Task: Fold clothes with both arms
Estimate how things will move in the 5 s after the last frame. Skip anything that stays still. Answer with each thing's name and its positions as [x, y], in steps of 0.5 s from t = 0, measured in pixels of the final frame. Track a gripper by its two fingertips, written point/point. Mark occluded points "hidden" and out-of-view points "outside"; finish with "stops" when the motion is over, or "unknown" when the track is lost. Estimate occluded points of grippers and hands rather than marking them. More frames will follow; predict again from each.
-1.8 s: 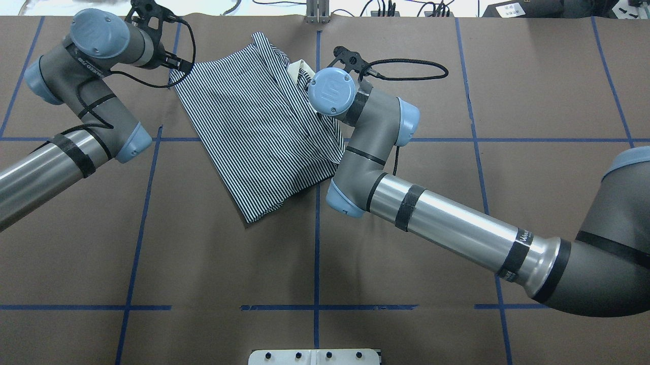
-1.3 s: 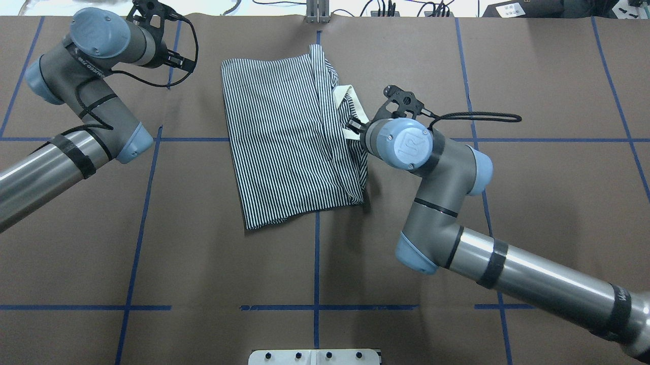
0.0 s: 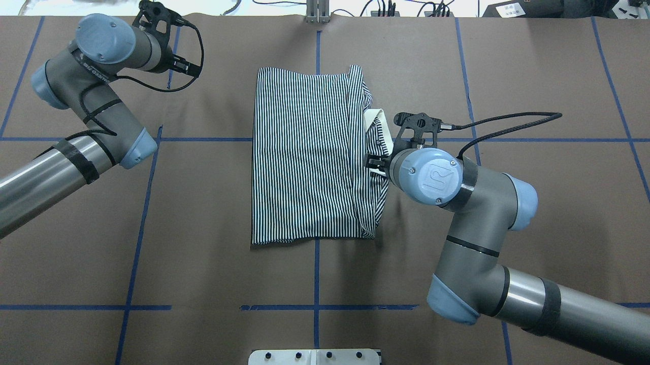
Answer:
robot's left gripper: [162, 56]/[195, 70] [164, 57]/[196, 71] [169, 62]/[201, 75] [171, 63]/[203, 76] [171, 64]/[203, 76] [172, 63]/[204, 76] [171, 65]/[203, 77] [172, 65]/[204, 77] [177, 75]/[209, 86] [199, 103]/[233, 105] [216, 183]/[249, 177]
robot's right gripper: [376, 162]/[408, 168] [353, 198]/[392, 193] [356, 224]/[385, 212] [356, 228]/[374, 220] [360, 226]/[370, 222] [375, 217]/[375, 217] [401, 225]/[403, 224] [391, 212]/[418, 206] [383, 162]/[425, 162] [377, 148]/[415, 157] [388, 154]/[421, 165]

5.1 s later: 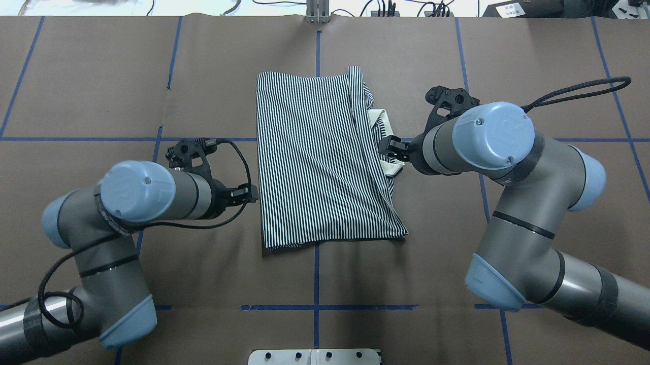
robot's left gripper: [225, 203]/[254, 196] [246, 237]/[270, 228] [250, 240]/[274, 231] [255, 241]/[277, 232] [262, 245]/[280, 238] [263, 245]/[278, 239] [266, 244]/[277, 240] [276, 241]/[277, 241] stops
robot's right gripper: [388, 154]/[422, 165] [388, 152]/[423, 164] [389, 150]/[425, 162] [389, 150]/[425, 162] [391, 150]/[427, 162] [391, 150]/[427, 162] [391, 151]/[427, 163] [372, 170]/[406, 183] [364, 192]/[391, 207] [364, 202]/[383, 215] [368, 209]/[388, 222]

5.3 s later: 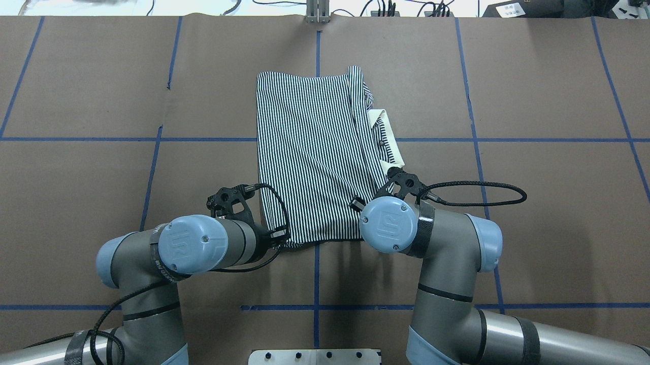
striped shirt with white collar: [324, 159] [324, 159] [324, 159] [324, 159] [324, 159] [324, 159] [324, 159] [324, 160] [322, 163] [315, 190] [308, 209]
robot's left gripper: [276, 241]/[277, 240] [276, 241]/[277, 240] [276, 241]/[277, 240] [276, 240]/[277, 240] [276, 240]/[277, 240] [276, 240]/[277, 240] [277, 240]/[277, 240] [277, 240]/[278, 240] [277, 238]/[278, 238] [250, 251]/[251, 251] [240, 239]/[241, 239]
robot's right gripper: [368, 212]/[388, 225] [368, 215]/[387, 228] [375, 218]/[379, 221] [377, 218]/[377, 219] [369, 213]/[387, 224] [370, 213]/[389, 224] [373, 215]/[386, 223] [378, 218]/[380, 219] [373, 216]/[374, 217] [376, 227]/[378, 229] [365, 226]/[367, 227]

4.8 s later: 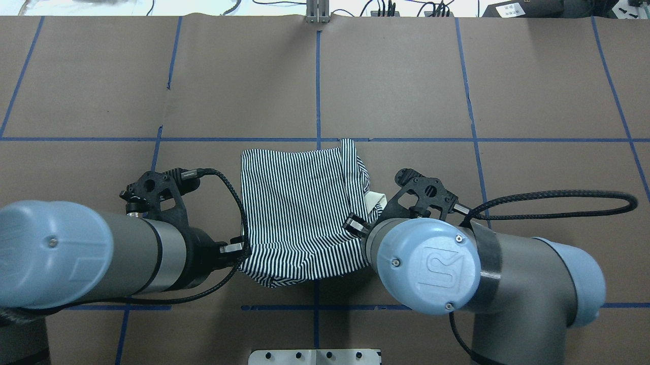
striped shirt with white collar: [309, 215] [308, 198] [308, 195] stops
robot's left gripper: [237, 255]/[238, 255] [237, 195]/[238, 195] [237, 163]/[237, 163] [240, 156]/[241, 156] [239, 157]/[240, 156] [218, 151]/[251, 151] [214, 149]/[252, 149] [170, 141]/[209, 146] [147, 139]/[186, 145] stops
robot's right gripper: [372, 235]/[374, 236] [349, 185]/[351, 186] [337, 151]/[339, 152] [342, 152]/[344, 153] [342, 153]/[345, 154] [314, 149]/[340, 158] [288, 194]/[326, 195] [288, 201]/[325, 199] [292, 185]/[329, 184] [287, 144]/[323, 145] [297, 109]/[332, 112]

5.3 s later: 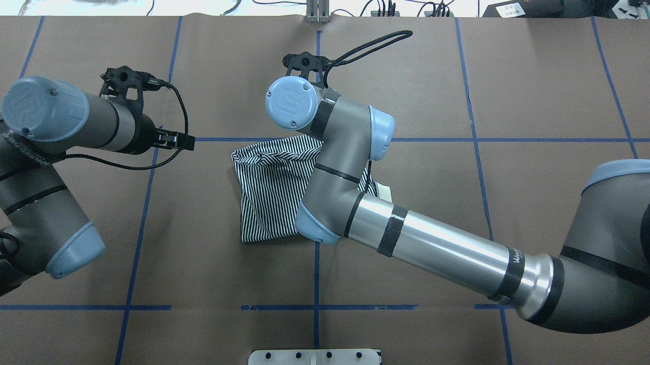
robot's left gripper: [151, 140]/[190, 145] [154, 140]/[193, 145] [155, 140]/[194, 144] [155, 140]/[194, 144] [155, 140]/[194, 144] [155, 141]/[194, 144] [155, 141]/[194, 145] [165, 139]/[203, 141] [203, 141]/[240, 135] [235, 137]/[270, 135] [245, 144]/[276, 144]
robot's right gripper: [294, 112]/[330, 115] [314, 128]/[347, 130] [328, 132]/[345, 133] [326, 141]/[344, 142] [330, 151]/[346, 151] [339, 145]/[340, 145] [351, 136]/[351, 136] [341, 129]/[361, 130] [330, 112]/[368, 113] [334, 112]/[373, 113] [337, 113]/[375, 114]

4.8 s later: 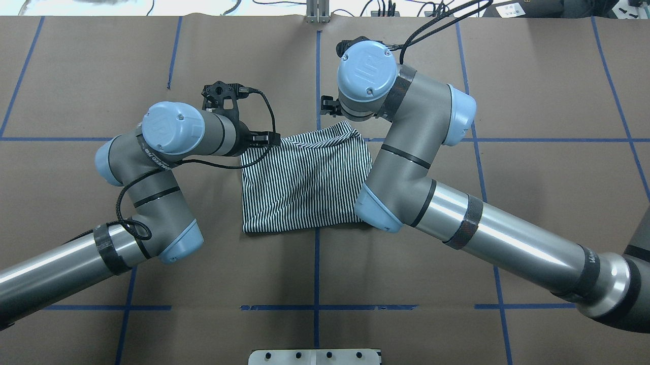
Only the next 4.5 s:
striped shirt with white collar: [308, 181] [308, 181] [308, 181] [308, 181] [307, 181] [301, 178] [290, 170] stops
robot's left gripper: [243, 142]/[276, 141] [244, 146]/[273, 146] [243, 148]/[269, 147] [243, 147]/[262, 147] [247, 148]/[249, 148] [236, 141]/[236, 141] [224, 126]/[227, 126] [184, 127]/[211, 131] [35, 124]/[73, 140] outside
robot's right gripper: [336, 113]/[375, 114] [339, 115]/[378, 115] [341, 116]/[380, 117] [343, 117]/[381, 117] [343, 117]/[381, 118] [346, 118]/[384, 119] [347, 119]/[385, 120] [380, 117]/[418, 115] [524, 129]/[563, 119] [630, 168]/outside

